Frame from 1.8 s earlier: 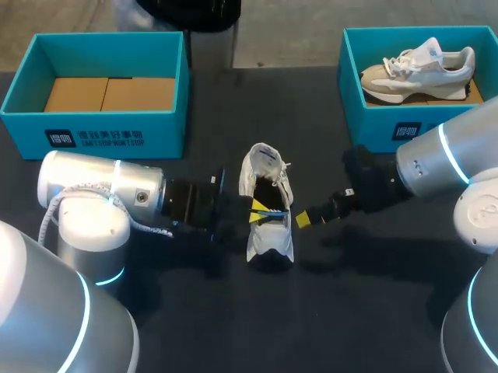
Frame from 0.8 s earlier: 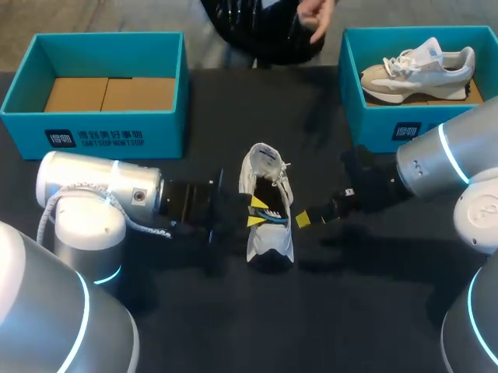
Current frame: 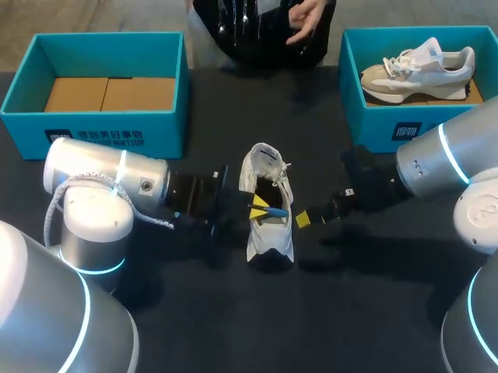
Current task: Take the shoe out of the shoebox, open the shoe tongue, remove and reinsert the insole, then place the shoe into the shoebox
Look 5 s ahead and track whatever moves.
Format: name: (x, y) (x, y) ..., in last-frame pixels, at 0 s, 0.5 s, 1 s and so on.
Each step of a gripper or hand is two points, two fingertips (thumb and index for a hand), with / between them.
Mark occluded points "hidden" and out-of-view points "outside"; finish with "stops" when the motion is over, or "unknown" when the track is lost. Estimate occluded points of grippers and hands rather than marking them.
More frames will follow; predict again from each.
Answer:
hand on the right: (290, 18)/(287, 43) (286, 15)/(283, 38) (282, 10)/(277, 32) (283, 9)/(277, 31) (285, 9)/(280, 30) (289, 9)/(285, 31) (293, 10)/(289, 32) (297, 11)/(293, 32) (300, 13)/(297, 33) (304, 13)/(299, 32) (300, 9)/(294, 26)
robot's left gripper: (267, 207)/(267, 210) (272, 200)/(267, 218) (271, 215)/(271, 216) (273, 203)/(270, 215) (270, 192)/(265, 215) (264, 205)/(264, 205) (259, 199)/(258, 200) (255, 200)/(254, 200) (254, 199)/(254, 199) (252, 196)/(252, 197) (263, 199)/(262, 199)
robot's right gripper: (299, 224)/(322, 219) (299, 224)/(322, 219) (299, 224)/(322, 219) (299, 224)/(322, 219) (299, 224)/(322, 219) (299, 224)/(322, 219) (299, 224)/(322, 219) (299, 224)/(322, 219) (299, 224)/(322, 219) (307, 220)/(330, 215) (332, 209)/(359, 204)

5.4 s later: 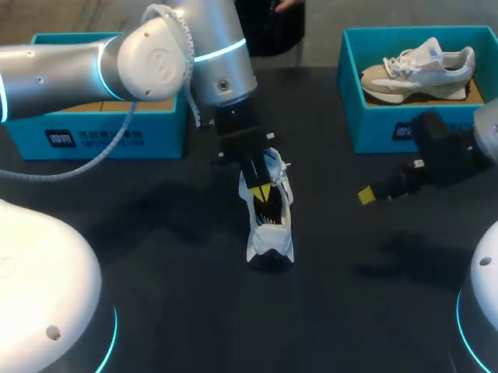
hand on the right: (282, 1)/(275, 10) outside outside outside outside outside outside outside (221, 5)/(219, 16) (230, 2)/(226, 10) (283, 5)/(279, 16)
hand on the left: outside outside outside outside outside outside outside outside outside (144, 4)/(143, 11) (197, 2)/(195, 6)
robot's left gripper: (264, 198)/(264, 198) (263, 198)/(263, 198) (261, 209)/(260, 209) (263, 219)/(262, 219) (270, 222)/(270, 222) (267, 231)/(267, 231) (272, 231)/(272, 232) (270, 232)/(270, 232) (274, 222)/(273, 222) (270, 192)/(269, 192) (267, 194)/(266, 194)
robot's right gripper: (362, 201)/(386, 196) (387, 185)/(411, 181) stops

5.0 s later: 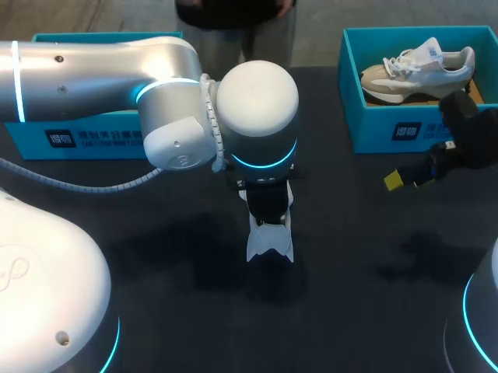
hand on the right: (283, 5)/(279, 16) (330, 4)/(329, 18) (337, 8)/(337, 22) (343, 12)/(345, 26) (341, 13)/(342, 27) (340, 14)/(342, 28) (336, 14)/(337, 28) (329, 13)/(329, 27) (314, 11)/(314, 25) outside outside
robot's left gripper: (267, 194)/(266, 194) (273, 194)/(256, 195) (286, 195)/(246, 197) (283, 188)/(243, 190) (282, 169)/(241, 173) (270, 148)/(241, 149) (263, 149)/(262, 149) (261, 165)/(259, 165) (272, 160)/(246, 160) (269, 170)/(252, 170) (272, 179)/(253, 179)

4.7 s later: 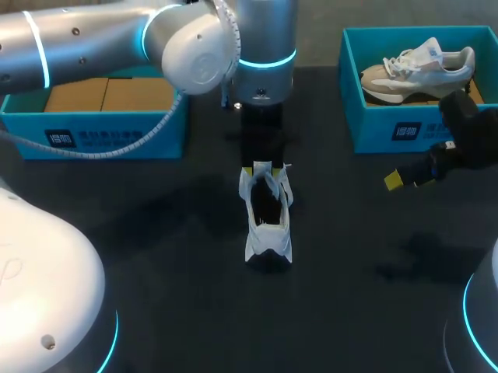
robot's left gripper: (271, 175)/(253, 174) (272, 167)/(254, 167) (275, 170)/(259, 170) (274, 187)/(257, 186) (273, 179)/(256, 181) (271, 194)/(255, 197) (265, 187)/(252, 196) (253, 186)/(227, 211) (252, 185)/(223, 214) (240, 180)/(225, 215) (258, 197)/(247, 230)

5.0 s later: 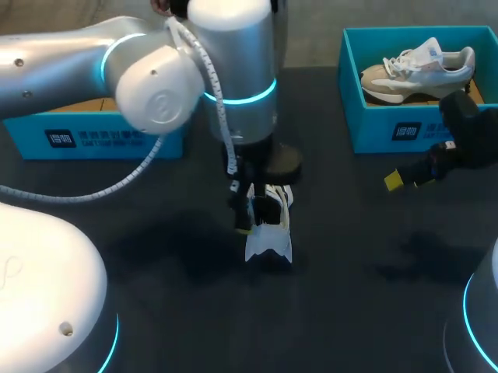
white and black sneaker: (267, 207) (267, 207) (267, 207) (267, 207) (267, 207) (261, 200) (259, 167) (258, 133) (259, 127) (257, 129) (232, 118)
robot's left gripper: (258, 197)/(247, 230) (271, 215)/(262, 250) (266, 234)/(260, 269) (269, 238)/(265, 273) (267, 249)/(266, 262) (266, 250)/(265, 256) (266, 216)/(265, 221) (261, 183)/(260, 189) (261, 178)/(260, 184) (253, 182)/(251, 188) (218, 173)/(215, 178)

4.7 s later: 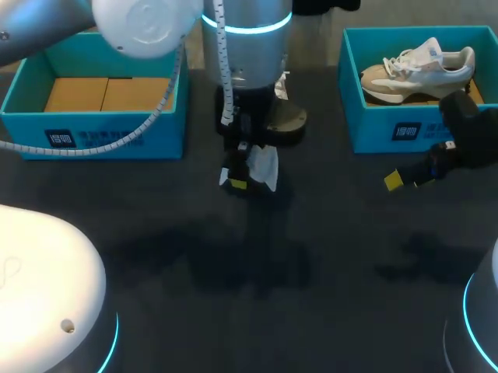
white and black sneaker: (255, 130) (216, 110) (179, 92) (141, 83) (99, 73) (64, 62) (49, 59) (35, 57) (34, 54) (37, 48) (44, 57)
robot's left gripper: (243, 180)/(241, 186) (203, 162)/(200, 167) (166, 139)/(164, 143) (115, 124)/(112, 129) (76, 115)/(72, 119) (37, 98)/(33, 102) (16, 89)/(13, 92) (12, 87)/(9, 90) (10, 85)/(7, 88) outside outside

